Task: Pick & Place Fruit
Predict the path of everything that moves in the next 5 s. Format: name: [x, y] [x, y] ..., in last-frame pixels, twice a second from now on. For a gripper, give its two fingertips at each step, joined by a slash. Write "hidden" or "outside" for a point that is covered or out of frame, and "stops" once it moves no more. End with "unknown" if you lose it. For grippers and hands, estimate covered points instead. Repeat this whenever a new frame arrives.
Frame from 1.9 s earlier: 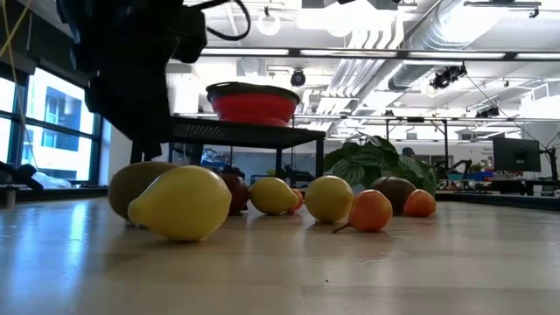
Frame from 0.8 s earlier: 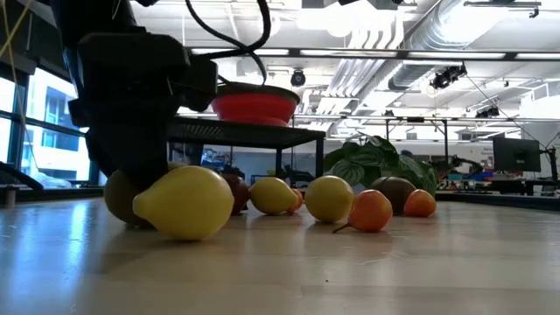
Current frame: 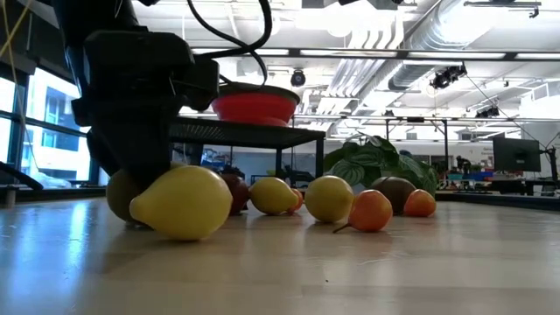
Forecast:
greenish-brown kiwi: [152, 193] [168, 160] [189, 111] hidden [246, 0] [247, 13] [258, 20] [259, 60] [263, 88] hidden hidden
robot's left gripper: [153, 215]/[163, 210] [159, 206]/[172, 196] [200, 108]/[216, 76] outside [258, 6]/outside [251, 29]/[261, 8] [253, 38]/[267, 25] [257, 73]/[272, 64] [259, 102]/[275, 96] [257, 117]/[274, 112] [257, 117]/[275, 112]

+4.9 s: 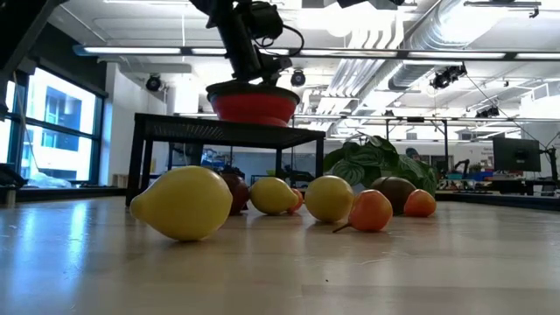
robot's left gripper: [258, 117]/[274, 112] [257, 117]/[278, 111] [258, 90]/[277, 83] [263, 84]/[271, 81] [263, 73]/[269, 70] [268, 28]/[269, 28] [272, 31]/[272, 31] outside outside outside outside
robot's right gripper: [340, 5]/[342, 8] [340, 5]/[342, 7] [340, 5]/[342, 7] [340, 5]/[342, 7] [355, 25]/[356, 26] [353, 30]/[354, 32] [355, 32]/[355, 33] [348, 40]/[349, 41] [343, 50]/[343, 51] [336, 67]/[337, 68] [364, 82]/[365, 83]

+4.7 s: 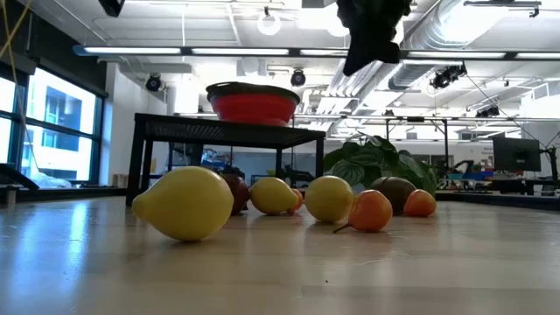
robot's right gripper: [347, 74]/[348, 75] [368, 85]/[369, 86] [362, 83]/[375, 90] [368, 119]/[385, 126] [379, 139]/[396, 145] [379, 138]/[397, 145] [375, 151]/[390, 159] [383, 179]/[396, 181] [373, 176]/[385, 180] [382, 204]/[393, 204] [381, 208]/[393, 208]

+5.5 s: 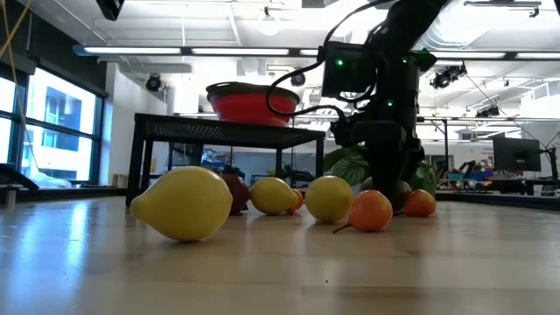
dark brown kiwi: [386, 195] [386, 194] [377, 171] [351, 108] [318, 18] [287, 31] [256, 45] [253, 82] [254, 88] hidden hidden
robot's right gripper: [382, 207]/[392, 208] [383, 207]/[393, 208] [376, 189]/[385, 193] [341, 111]/[351, 125] [306, 9]/[311, 34] [280, 4]/[286, 25] [243, 37]/[251, 52] [243, 84]/[253, 93] [244, 89]/[253, 96] stops

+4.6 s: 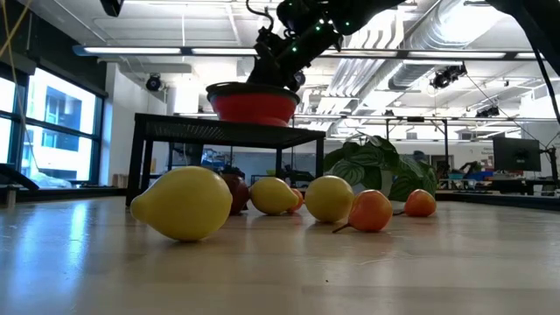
robot's left gripper: outside outside outside outside outside outside outside [214, 4]/[214, 4] [228, 60]/[228, 60] [212, 66]/[212, 66] [196, 82]/[196, 82]
robot's right gripper: [244, 89]/[253, 96] [246, 84]/[255, 91] [269, 42]/[273, 48] [295, 44]/[296, 46] [306, 37]/[307, 40] [334, 44]/[335, 46] [359, 32]/[360, 35] [369, 33]/[370, 37] [370, 39]/[372, 42] [373, 45]/[375, 48] [373, 45]/[374, 48]

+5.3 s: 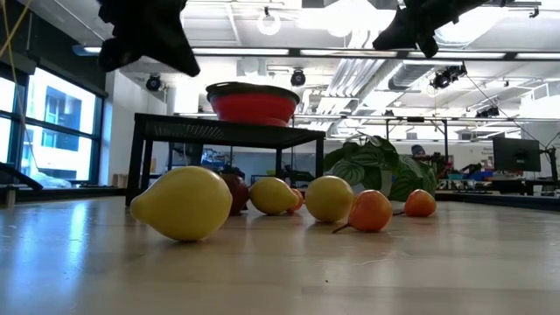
dark red pomegranate: [228, 194] [228, 194] [228, 194] [229, 194] [232, 194] [235, 195] [241, 195] [244, 195] [250, 195] [262, 195] [259, 196]
yellow lemon: [272, 196] [272, 196] [272, 196] [274, 196] [278, 196] [284, 196] [297, 196] [302, 197] stops
robot's left gripper: [198, 76]/[198, 76] [178, 82]/[178, 82] [182, 105]/[191, 97] [237, 127]/[255, 112] [231, 163]/[250, 155] [233, 178]/[252, 172] [241, 177]/[260, 169] [236, 180]/[259, 169] [235, 186]/[261, 175] [237, 206]/[266, 196] [244, 203]/[273, 191]
robot's right gripper: [373, 45]/[375, 48] [375, 47]/[376, 50] [376, 51]/[378, 53] [381, 59]/[382, 61] stops

